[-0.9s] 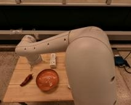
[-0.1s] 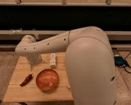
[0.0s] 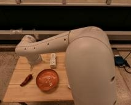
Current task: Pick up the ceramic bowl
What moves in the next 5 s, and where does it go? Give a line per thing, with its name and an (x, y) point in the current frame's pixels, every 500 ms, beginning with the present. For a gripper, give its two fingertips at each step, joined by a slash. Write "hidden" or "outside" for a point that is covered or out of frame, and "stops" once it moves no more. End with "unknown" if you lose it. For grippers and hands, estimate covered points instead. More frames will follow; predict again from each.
orange ceramic bowl: (47, 80) (47, 80) (47, 80) (47, 80) (47, 80) (47, 80) (47, 80) (47, 80) (47, 80) (47, 80) (46, 77)
robot's right gripper: (32, 71)/(46, 63) (32, 71)/(46, 63) (32, 71)/(46, 63) (32, 71)/(46, 63) (40, 74)/(54, 68) (46, 78)/(60, 73) (48, 80)/(61, 77) (49, 81)/(63, 79) (50, 82)/(63, 81) (53, 83)/(59, 82) (56, 79)/(57, 79)

